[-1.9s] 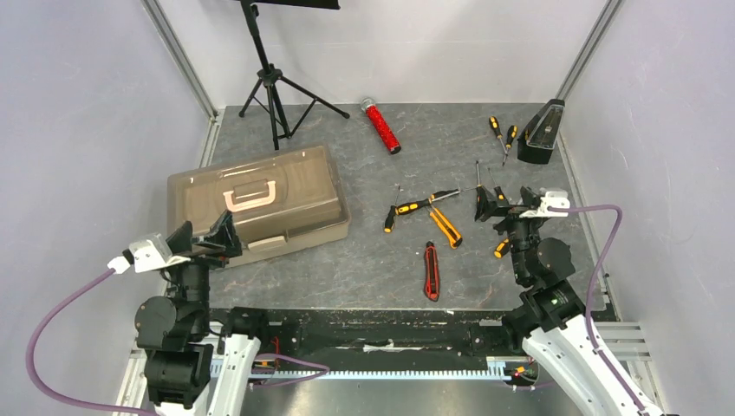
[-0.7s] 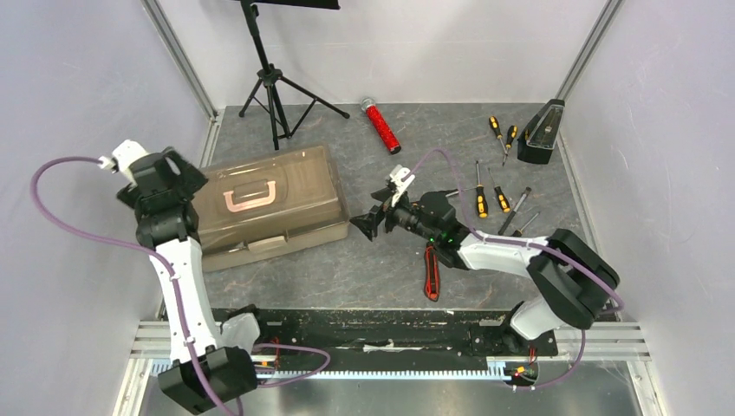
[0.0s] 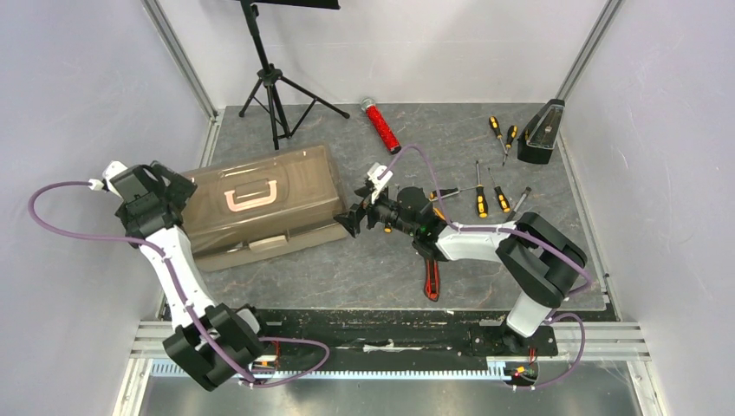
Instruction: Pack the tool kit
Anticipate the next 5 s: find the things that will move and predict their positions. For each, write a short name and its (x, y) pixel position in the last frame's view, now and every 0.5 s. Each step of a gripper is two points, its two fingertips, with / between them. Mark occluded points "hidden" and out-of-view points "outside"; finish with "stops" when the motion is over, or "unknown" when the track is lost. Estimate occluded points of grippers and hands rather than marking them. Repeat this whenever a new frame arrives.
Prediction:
translucent brown toolbox: (261, 208) (304, 194) (323, 184) (323, 185) (321, 197) stops
robot's left gripper: (167, 214)/(187, 185) (224, 210)/(244, 187) (234, 181)/(258, 166) (256, 148)/(280, 136) (269, 182)/(292, 175) (271, 212)/(293, 204) (257, 193)/(282, 181) (273, 181)/(297, 168) (275, 176)/(293, 166) stops
robot's right gripper: (335, 215)/(355, 191) (369, 194)/(394, 179) (391, 180)/(419, 171) (385, 190)/(409, 179) (367, 198)/(388, 184) (357, 187)/(378, 171) (382, 185)/(404, 176) (372, 187)/(386, 187) (364, 185)/(370, 191) (357, 186)/(361, 192) (358, 186)/(360, 193)

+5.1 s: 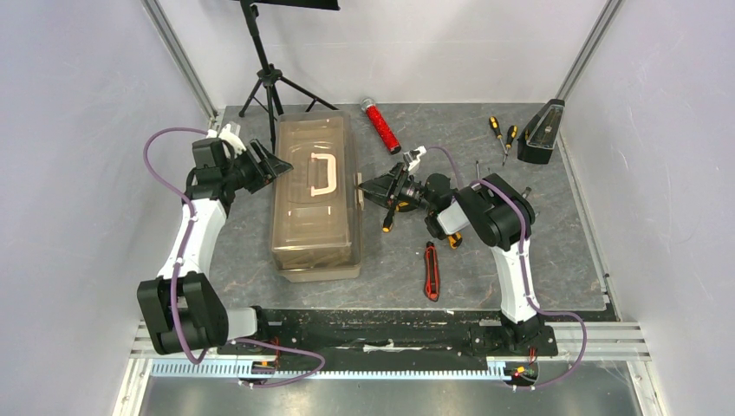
robot's right gripper: (358, 187)/(360, 194) (360, 183)/(361, 185) (366, 187)/(375, 188) (358, 188)/(364, 194) (355, 188)/(358, 194) (354, 189)/(356, 196) (355, 188)/(356, 195) (358, 187)/(362, 190) (366, 189)/(369, 189) (360, 187)/(362, 191) (354, 186)/(355, 192)

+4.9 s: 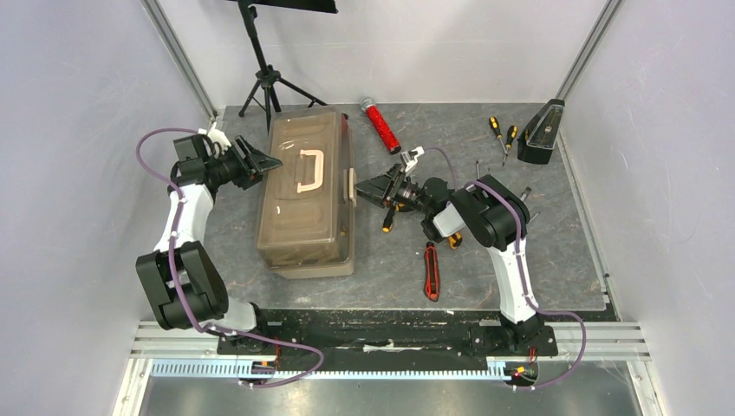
robot's right gripper: (355, 187)/(356, 193) (351, 183)/(351, 191) (350, 180)/(350, 186) (352, 181)/(352, 186) (357, 177)/(356, 179) (366, 185)/(366, 194) (351, 179)/(351, 189) (351, 173)/(349, 183) (352, 179)/(351, 188) (359, 187)/(360, 193) (360, 182)/(360, 186)

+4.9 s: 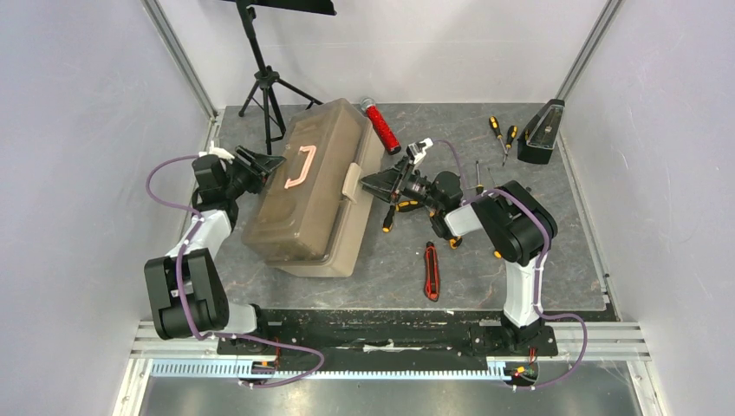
translucent brown toolbox: (315, 191) (325, 205) (334, 211) (336, 211) (345, 211) (355, 211) stops
robot's left gripper: (279, 176)/(285, 163) (282, 200)/(288, 188) (296, 238)/(296, 238) (259, 221)/(276, 204) (277, 213)/(293, 193) (288, 205)/(300, 187) (305, 200)/(315, 185) (311, 197)/(320, 184) stops
robot's right gripper: (361, 181)/(360, 186) (360, 180)/(359, 182) (361, 177)/(359, 179) (362, 182)/(365, 178) (341, 189)/(357, 182) (344, 183)/(363, 178) (346, 183)/(364, 179) (358, 179)/(367, 181) (367, 182)/(369, 185) (366, 193)/(366, 196) (369, 178)/(389, 170)

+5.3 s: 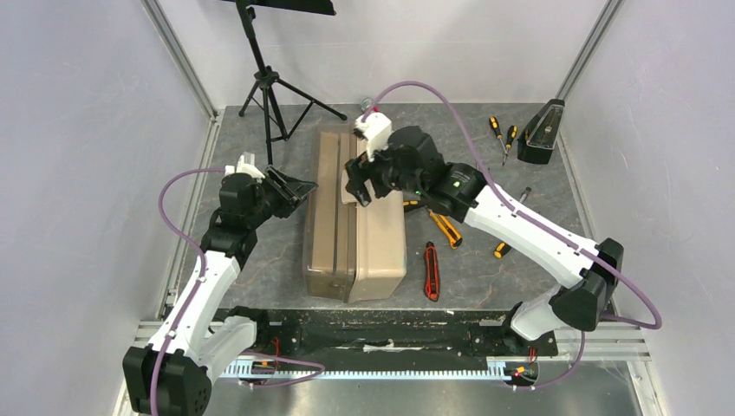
robot's right gripper: (348, 186)/(370, 167) (343, 208)/(360, 178) (351, 198)/(365, 169) (365, 177)/(388, 157) (349, 193)/(369, 167) (351, 200)/(366, 173) (361, 182)/(376, 159) (359, 192)/(376, 162) (362, 207)/(371, 176) (366, 200)/(375, 175) (362, 200)/(377, 176)

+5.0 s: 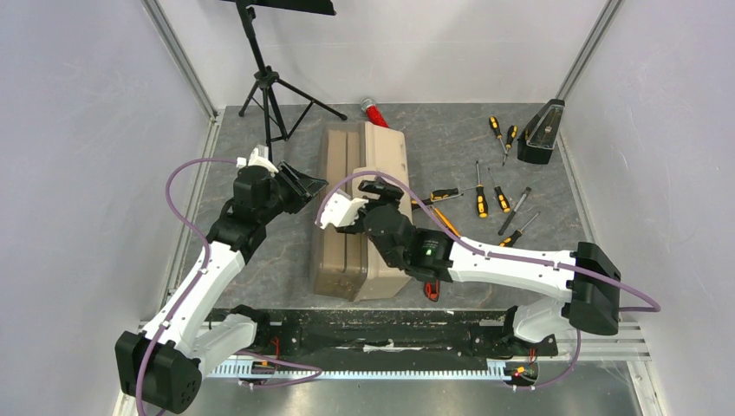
robot's right gripper: (362, 200)/(377, 176) (361, 198)/(380, 176) (371, 195)/(396, 180) (365, 180)/(385, 167) (367, 180)/(382, 171) (348, 185)/(371, 171) (341, 188)/(367, 170) (350, 186)/(379, 168) stops

